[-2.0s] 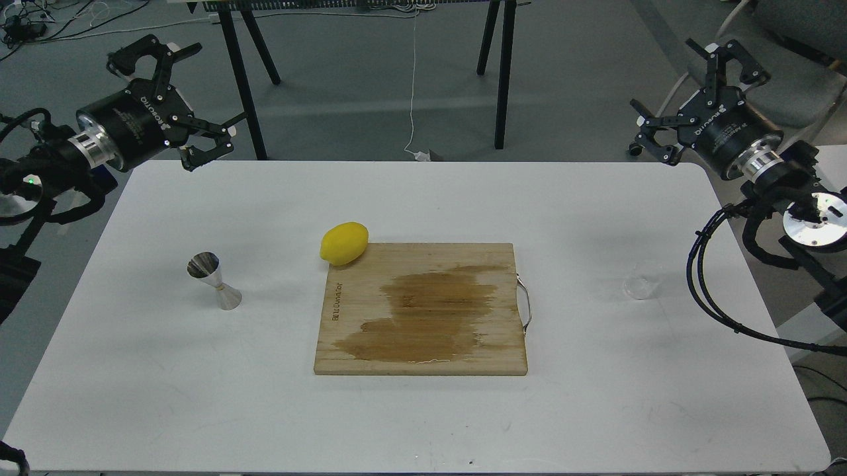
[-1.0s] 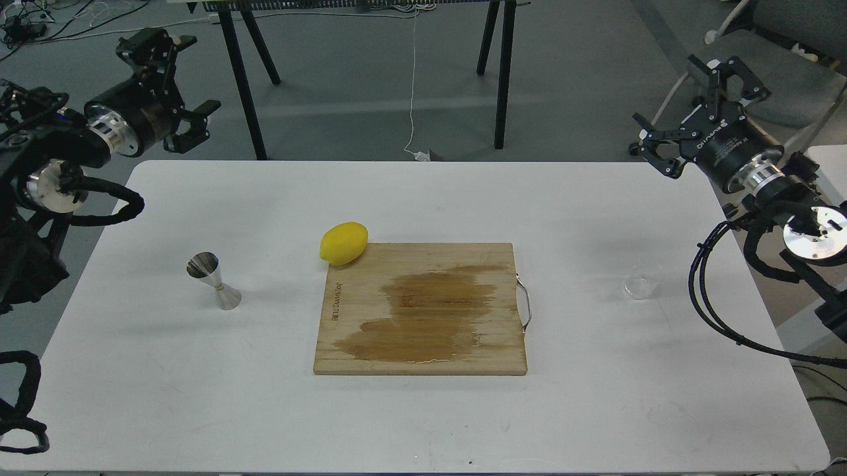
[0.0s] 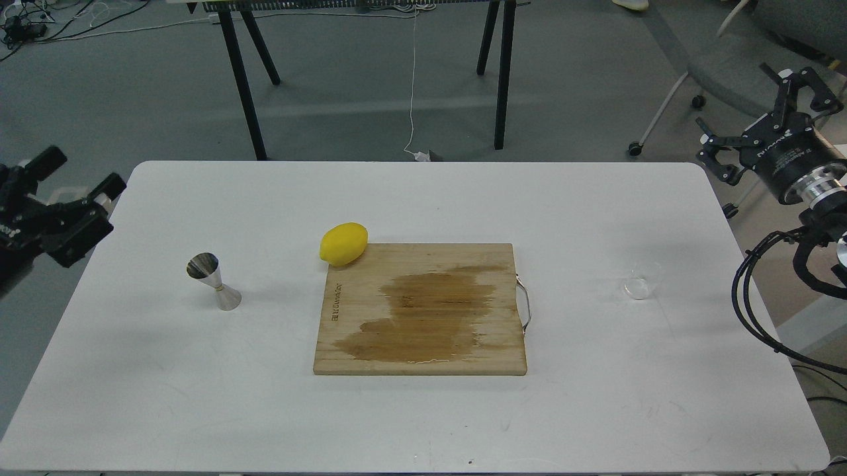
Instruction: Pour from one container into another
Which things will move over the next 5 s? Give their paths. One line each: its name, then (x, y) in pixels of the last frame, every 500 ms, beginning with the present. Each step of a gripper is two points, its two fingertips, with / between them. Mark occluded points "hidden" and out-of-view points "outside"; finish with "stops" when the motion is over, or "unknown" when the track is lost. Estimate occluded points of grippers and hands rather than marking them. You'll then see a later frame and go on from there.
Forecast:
steel jigger: (214, 280) (214, 280) (214, 280) (214, 280) (214, 280) (215, 281) (219, 261) (245, 182) (394, 247) (445, 288) (444, 278)
robot's left gripper: (109, 198)/(50, 174) (180, 361)/(133, 350) (207, 329)/(161, 320) (226, 301)/(181, 292) (237, 290)/(192, 283) (243, 275)/(213, 271) (236, 270)/(236, 270) (242, 110)/(242, 110) (478, 197)/(478, 197) (452, 303)/(452, 303) (453, 271)/(450, 268)
robot's right gripper: (764, 76)/(704, 123) (778, 84)/(718, 130) (787, 79)/(725, 125) (792, 81)/(729, 126) (797, 81)/(733, 126) (806, 82)/(742, 127) (816, 87)/(750, 132) (822, 90)/(755, 134) (837, 115)/(771, 156) (822, 133)/(759, 172) (817, 136)/(755, 174)

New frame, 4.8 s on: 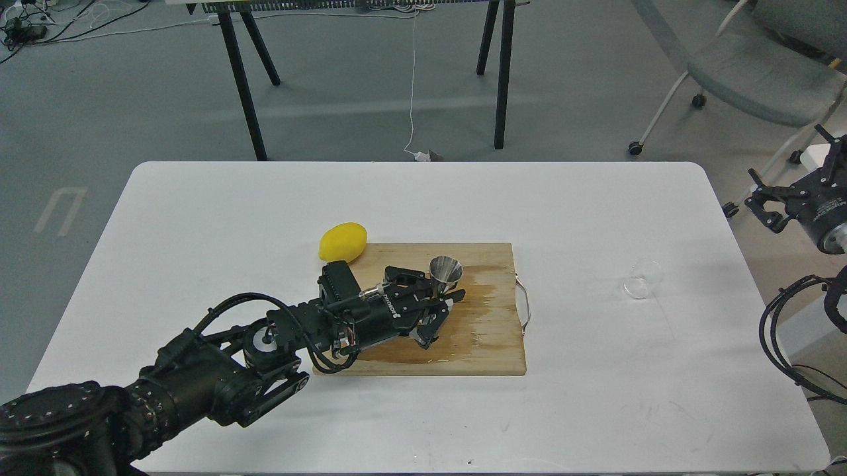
steel jigger: (445, 286) (442, 266) (435, 276) (429, 296) (435, 294) stops
robot's left gripper: (452, 284)/(452, 284) (455, 274)/(447, 263) (458, 282)/(440, 256) (457, 301)/(430, 263) (436, 313)/(406, 273) (414, 326)/(382, 291) (279, 214)/(240, 203) outside/(32, 125) outside/(29, 148) outside/(39, 156) outside/(40, 168)
robot's right gripper: (817, 135)/(755, 174) (817, 136)/(755, 175) (817, 139)/(756, 177) (818, 140)/(756, 178) (819, 143)/(757, 181) (819, 142)/(757, 180) (814, 148)/(753, 186) (795, 80)/(725, 120) (752, 240)/(703, 258) (726, 332)/(682, 351) (702, 310)/(659, 329)

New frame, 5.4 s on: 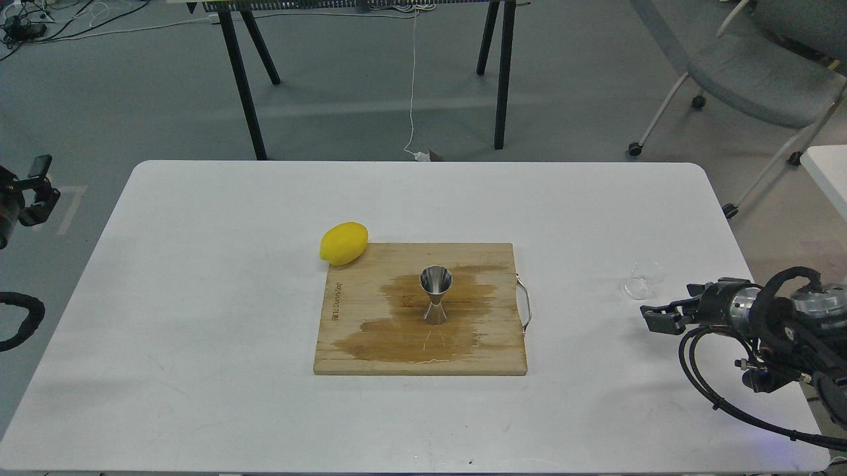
small clear glass cup: (643, 280) (643, 280) (643, 280) (643, 280) (643, 280) (643, 280) (623, 227) (554, 172) (465, 182) (441, 207) (440, 213)
robot's left gripper: outside/(40, 172) outside/(37, 173) outside/(40, 180) outside/(42, 184) outside/(40, 185) outside/(40, 188) outside/(39, 188) outside/(42, 194) (1, 152)/(50, 195) (9, 152)/(58, 195) (8, 153)/(58, 196)
robot's right gripper: (687, 290)/(644, 309) (669, 279)/(628, 297) (670, 274)/(630, 290) (660, 275)/(630, 287) (654, 279)/(632, 287) (652, 279)/(633, 287) (648, 264)/(630, 271) (546, 154)/(532, 173) (461, 173)/(460, 199) (434, 193)/(442, 215) (436, 205)/(448, 222)

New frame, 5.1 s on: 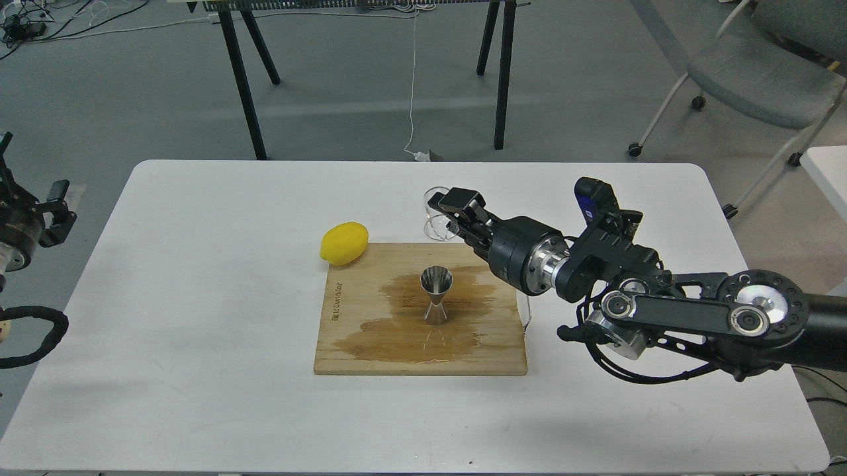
small clear glass cup: (439, 214) (437, 214) (426, 212) (417, 212) (417, 211) (444, 172) (531, 138) (633, 202) (652, 265) (638, 281) (637, 282)
robot's right gripper: (439, 204)/(451, 221) (435, 205)/(448, 220) (427, 204)/(439, 218) (413, 209)/(425, 222) (413, 206)/(425, 218) (427, 190)/(438, 203) (554, 96)/(537, 119) (656, 201)/(634, 205) (658, 272)/(637, 275) (652, 281)/(621, 287) (664, 278)/(616, 286)

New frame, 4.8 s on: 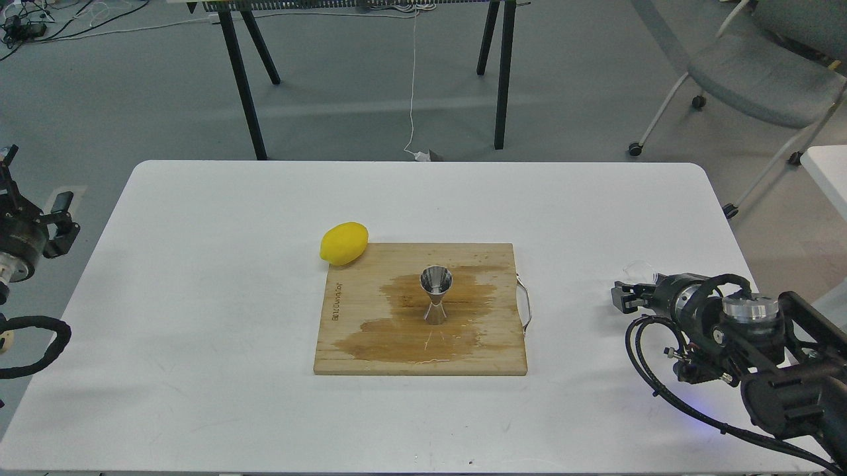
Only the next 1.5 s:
robot's left gripper: (14, 166)/(62, 208) (14, 166)/(62, 208) (9, 152)/(60, 194) (5, 111)/(59, 156)
robot's right gripper: (660, 281)/(615, 289) (667, 250)/(617, 260) (767, 82)/(701, 120) (801, 8)/(723, 56)

